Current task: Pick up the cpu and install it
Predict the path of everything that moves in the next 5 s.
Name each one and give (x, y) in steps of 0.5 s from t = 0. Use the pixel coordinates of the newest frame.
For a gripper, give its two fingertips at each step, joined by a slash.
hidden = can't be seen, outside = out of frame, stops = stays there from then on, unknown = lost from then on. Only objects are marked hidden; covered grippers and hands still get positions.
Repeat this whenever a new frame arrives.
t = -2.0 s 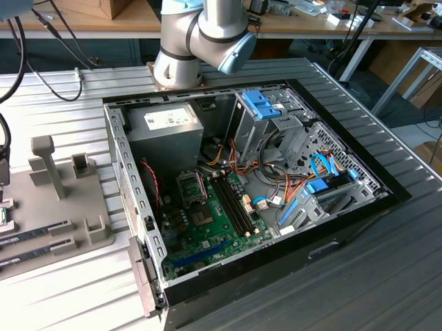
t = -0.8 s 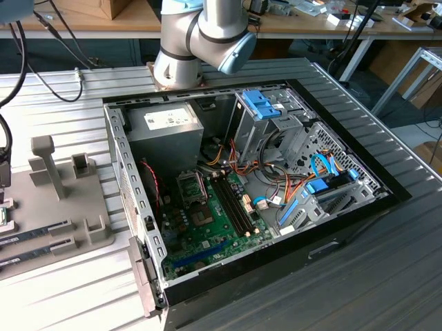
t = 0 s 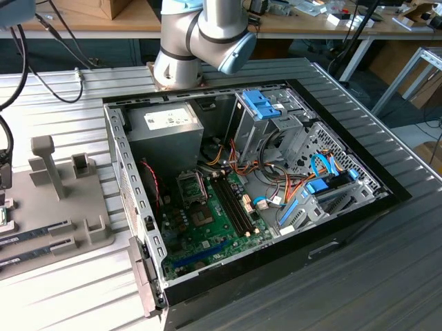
gripper: outside outside (0, 202)/outside (1, 203)/outside (2, 204)/outside (2, 204)/outside stops

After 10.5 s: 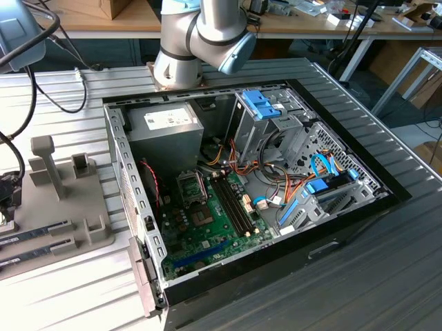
gripper: (8, 215)/outside (8, 215)/outside (8, 214)/outside (8, 214)/outside (1, 218)/outside (1, 223)/outside (3, 220)/outside (3, 220)/outside (3, 220)/outside (4, 219)/outside (4, 216)/outside

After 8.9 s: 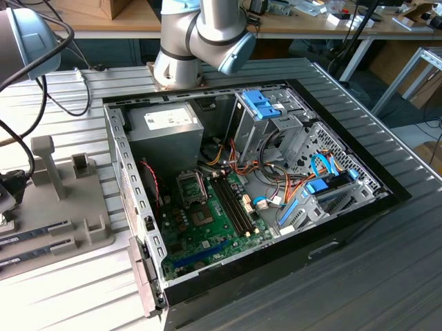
gripper: (4, 216)/outside (4, 216)/outside (4, 215)/outside (2, 213)/outside (1, 211)/outside (1, 211)/outside (0, 210)/outside outside outside outside outside

